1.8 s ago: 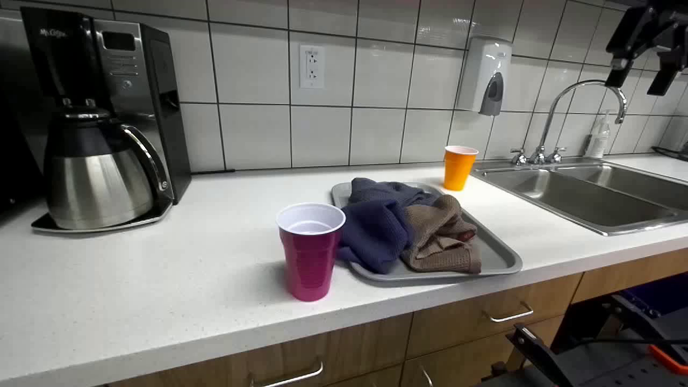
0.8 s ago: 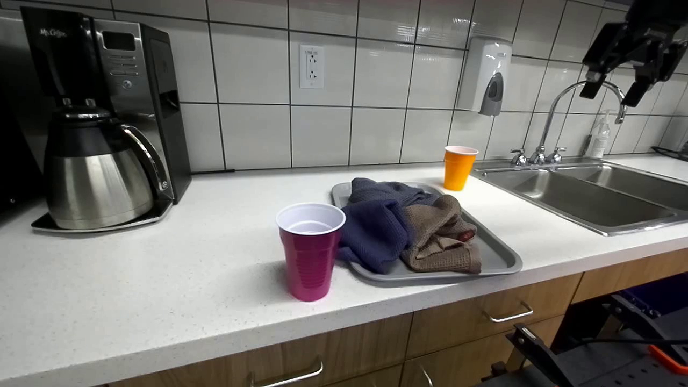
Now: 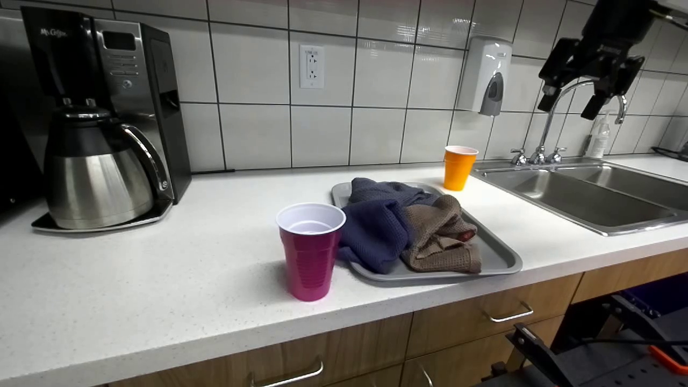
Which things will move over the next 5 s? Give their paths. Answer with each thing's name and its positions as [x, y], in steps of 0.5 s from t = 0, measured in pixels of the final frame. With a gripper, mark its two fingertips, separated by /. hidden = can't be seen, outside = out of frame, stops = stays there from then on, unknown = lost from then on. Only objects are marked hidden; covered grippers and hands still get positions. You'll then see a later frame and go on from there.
brown towel: [441, 235] [441, 235] [441, 235] [441, 235] [441, 235] [441, 236] [441, 236] [441, 236] [442, 234] [445, 228] [455, 211]
gripper: [585, 117]/[547, 111] [550, 129]/[511, 123] [513, 153]/[473, 150] [488, 183]/[449, 182] [469, 199]/[431, 199] [459, 210]/[421, 212] [456, 219]/[418, 220] [452, 226]/[423, 226] [442, 227]/[436, 227] [440, 203]/[437, 203] [454, 174]/[451, 174]

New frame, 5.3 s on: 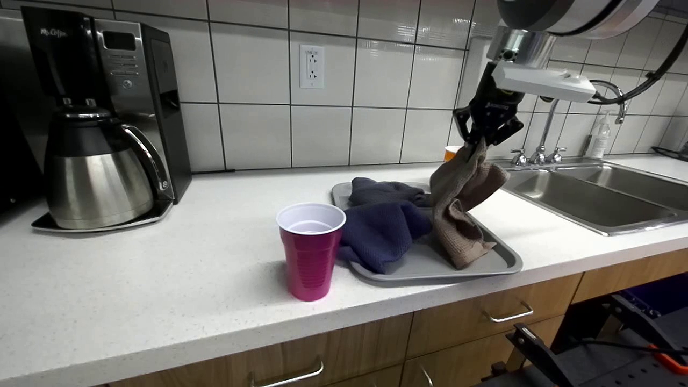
brown towel: [463, 202] [490, 185] [515, 182] [530, 183] [543, 188] [545, 190] [537, 200] [531, 210] [528, 216] stops
gripper: [469, 161]/[467, 161] [507, 143]/[505, 143] [538, 140]/[535, 139] [560, 142]/[558, 141] [573, 145]/[570, 145] [572, 149]/[570, 149] [555, 163]/[552, 163] [543, 180]/[540, 180] [535, 194]/[532, 194] [532, 203]/[528, 203] [541, 200]/[514, 199]

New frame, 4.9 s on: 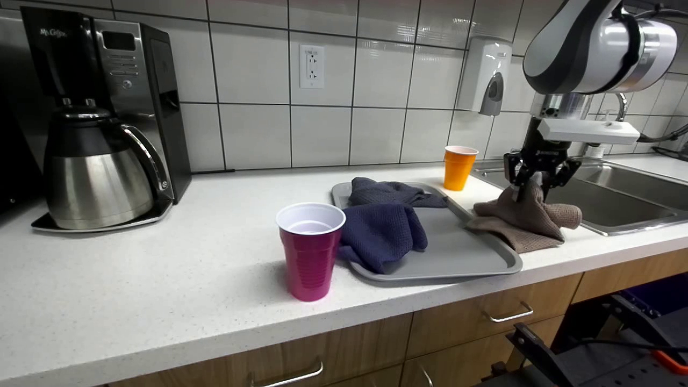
gripper: [539, 202]/[518, 201] [545, 188]/[505, 187] [537, 172]/[498, 170] [518, 162]/[480, 161] [489, 159]/[453, 159] [466, 156]/[430, 156] [445, 155]/[408, 156] [427, 160]/[388, 161] [420, 171]/[378, 172] [417, 182]/[373, 185] [418, 199]/[374, 203]

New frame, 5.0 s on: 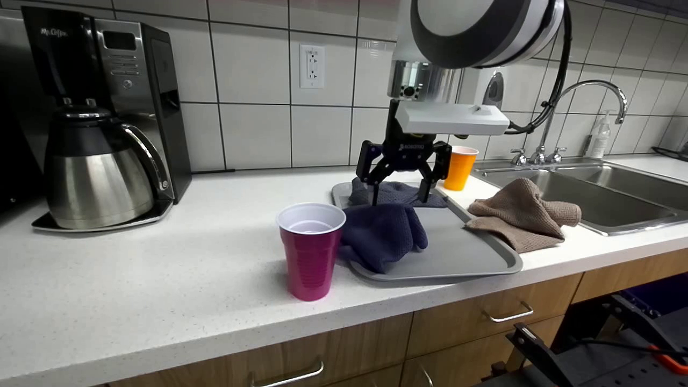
navy blue towel: [378, 235] [378, 235] [378, 235] [378, 235] [377, 235] [375, 230] [373, 215] [368, 198] [349, 183] [324, 180] [298, 192]
gripper: [418, 199]/[374, 203] [411, 208]/[368, 213] [400, 215]/[357, 220] [399, 222]/[357, 228] [390, 227]/[370, 229] [381, 226]/[377, 226] [380, 209]/[376, 210] [375, 177]/[371, 178] [357, 158]/[353, 158] [328, 158]/[324, 158] [298, 170]/[293, 171]

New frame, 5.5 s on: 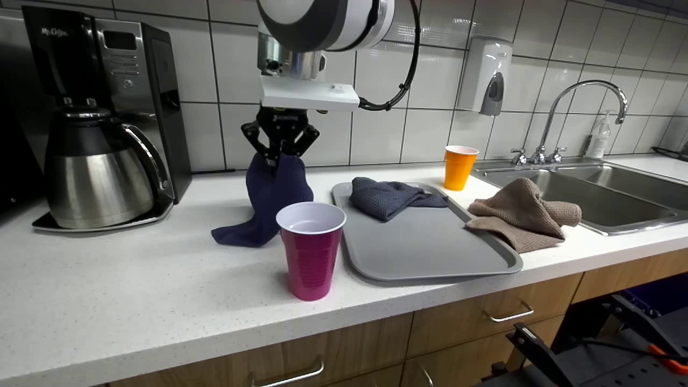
navy blue towel: [271, 205] [270, 213] [270, 221] [266, 223] stops
gripper: [280, 175]/[276, 175] [286, 187]/[282, 187] [294, 200]/[290, 201] [302, 199]/[285, 202] [314, 182]/[276, 187] [329, 169]/[289, 174] [349, 162]/[309, 167] [377, 163]/[339, 167] [377, 163]/[338, 167] [386, 165]/[349, 168] [395, 175]/[359, 179]

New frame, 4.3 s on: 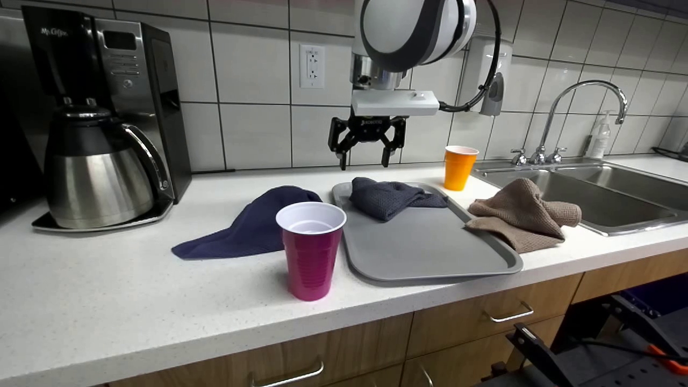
dark grey towel: [392, 198] [392, 198] [392, 198] [392, 198] [393, 198] [393, 197] [394, 197] [394, 196] [395, 192] [395, 186] [393, 180]
gripper: [382, 164]/[344, 168] [394, 170]/[358, 173] [394, 185]/[359, 190] [389, 193]/[355, 197] [389, 195]/[356, 199] [386, 200]/[361, 202] [375, 198]/[369, 199] [374, 197]/[370, 198] [376, 189]/[371, 190] [379, 177]/[374, 177] [377, 169]/[373, 169]

